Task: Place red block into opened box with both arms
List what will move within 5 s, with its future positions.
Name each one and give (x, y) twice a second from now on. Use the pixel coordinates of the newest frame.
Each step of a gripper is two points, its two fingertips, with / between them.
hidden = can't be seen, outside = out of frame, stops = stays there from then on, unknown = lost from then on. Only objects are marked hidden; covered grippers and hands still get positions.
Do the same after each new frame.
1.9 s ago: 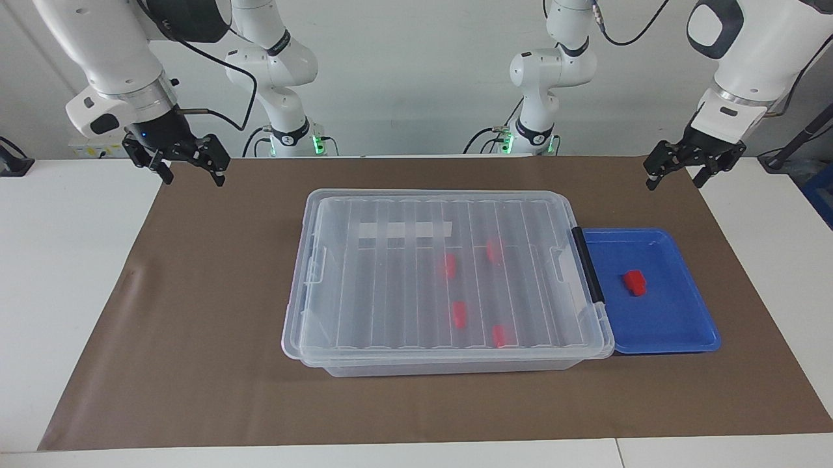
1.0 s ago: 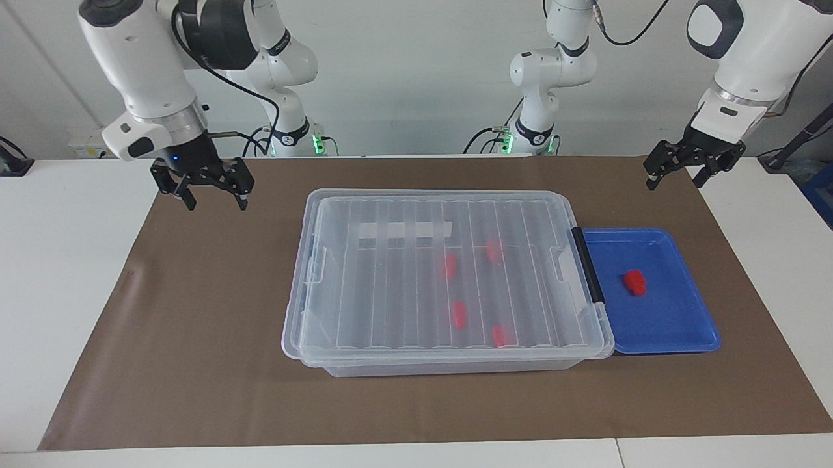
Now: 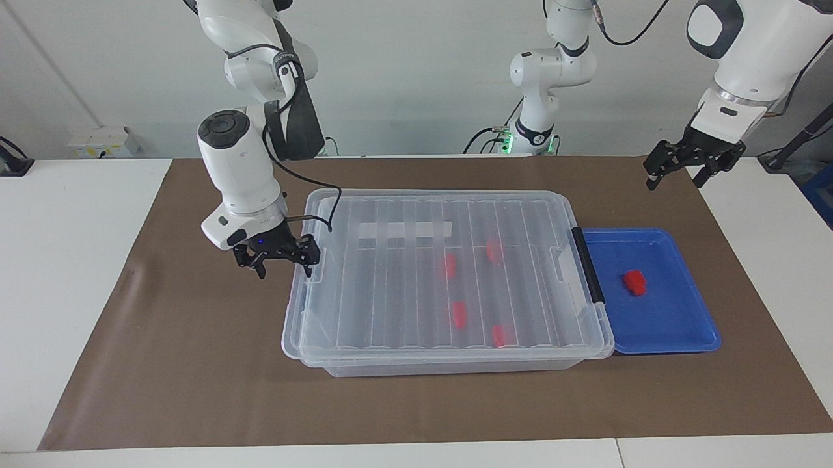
clear plastic box lid: (444, 272) (432, 272) (418, 273) (398, 273) (381, 273) (369, 272) (362, 272) (357, 272) (357, 272) (346, 272) (344, 272)
red block: (634, 282) (634, 282) (634, 282) (634, 282) (634, 282) (634, 282) (635, 282) (636, 282) (640, 282) (649, 269) (629, 248)
robot's left gripper: (654, 186)/(698, 183) (655, 196)/(698, 193) (654, 215)/(694, 211) (656, 238)/(694, 233) (658, 262)/(692, 255) (636, 285)/(668, 278) (630, 287)/(662, 280) (627, 287)/(656, 280) (635, 288)/(646, 285) (657, 267)/(669, 263) (646, 243)/(658, 239)
robot's right gripper: (264, 275)/(307, 274) (252, 277)/(295, 276) (231, 278)/(274, 280) (216, 277)/(260, 280) (202, 274)/(247, 277) (190, 272)/(235, 275) (181, 269)/(227, 273) (178, 261)/(224, 266) (172, 261)/(219, 265) (162, 258)/(210, 263) (159, 248)/(208, 255)

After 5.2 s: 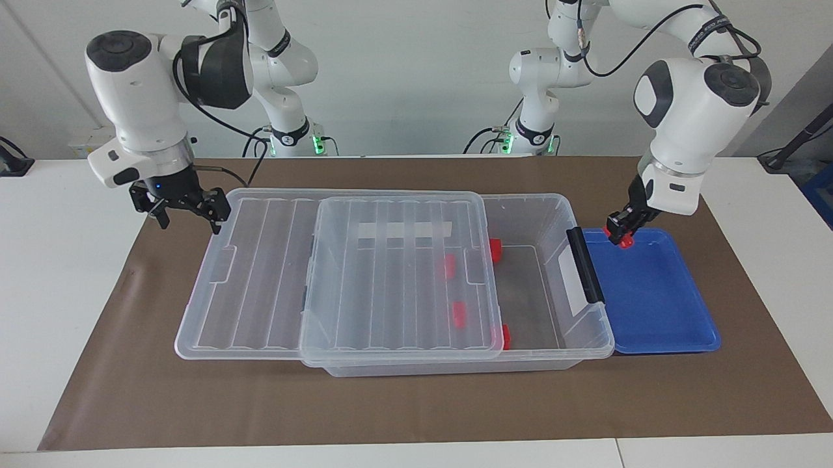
red block: (620, 238) (581, 240) (549, 254) (542, 259) (527, 277) (519, 293) stops
robot's left gripper: (618, 240)/(629, 235) (577, 248)/(587, 240) (545, 259)/(555, 252) (541, 264)/(551, 257) (523, 284)/(534, 278) (514, 301)/(524, 295) (509, 302)/(527, 293) (507, 298)/(535, 281) (524, 278)/(553, 259) (544, 263)/(571, 241) (611, 228)/(641, 207)
robot's right gripper: (167, 227)/(215, 233) (161, 173)/(207, 179) (165, 174)/(211, 180) (165, 174)/(211, 180) (165, 175)/(210, 180) (165, 175)/(211, 180) (171, 175)/(216, 179) (171, 175)/(216, 179) (171, 175)/(216, 179) (171, 175)/(216, 179) (166, 182)/(210, 184)

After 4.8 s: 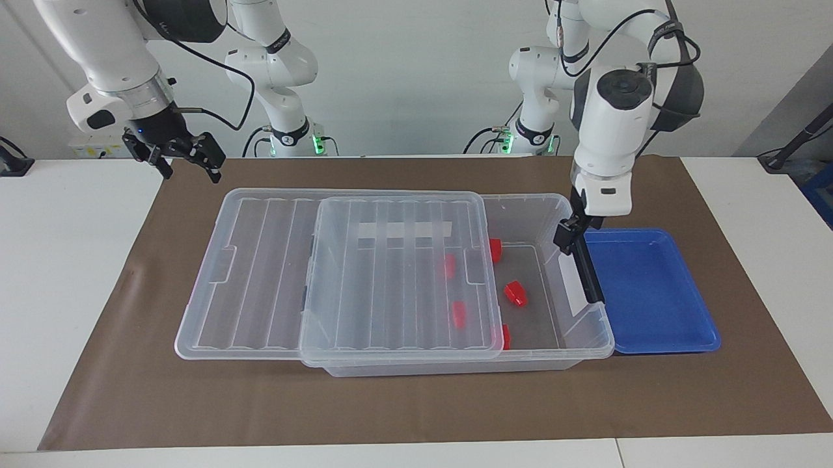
clear plastic box lid: (344, 272) (344, 272) (344, 272) (346, 272) (362, 272) (384, 272) (408, 272) (429, 272) (438, 272) stops
robot's left gripper: (584, 243)/(613, 220) (644, 203)/(680, 187) (639, 200)/(680, 189) stops
robot's right gripper: (170, 177)/(215, 181) (161, 202)/(180, 200) (162, 261)/(162, 260) (190, 281)/(190, 281) (212, 286)/(213, 286) (235, 285)/(236, 285) (264, 283)/(264, 282) (283, 280)/(283, 280) (291, 278)/(291, 278) (291, 277)/(291, 277) (231, 259)/(260, 257)

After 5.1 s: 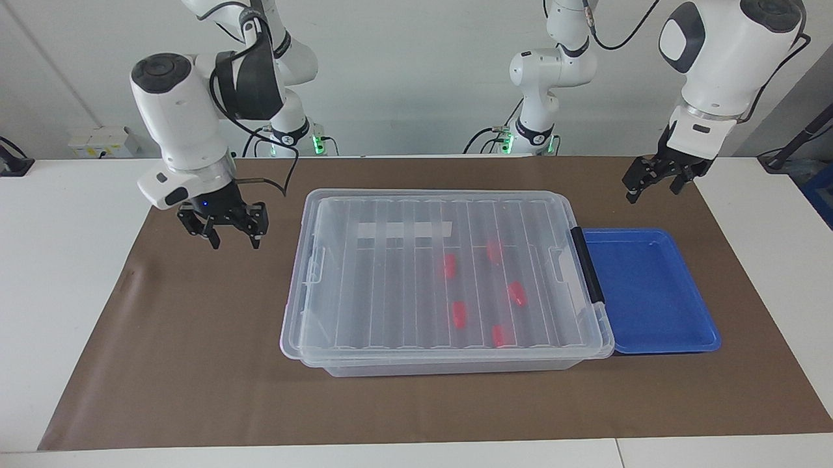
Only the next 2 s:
robot's right gripper: (218, 245)/(254, 245) (164, 177)/(212, 182) stops

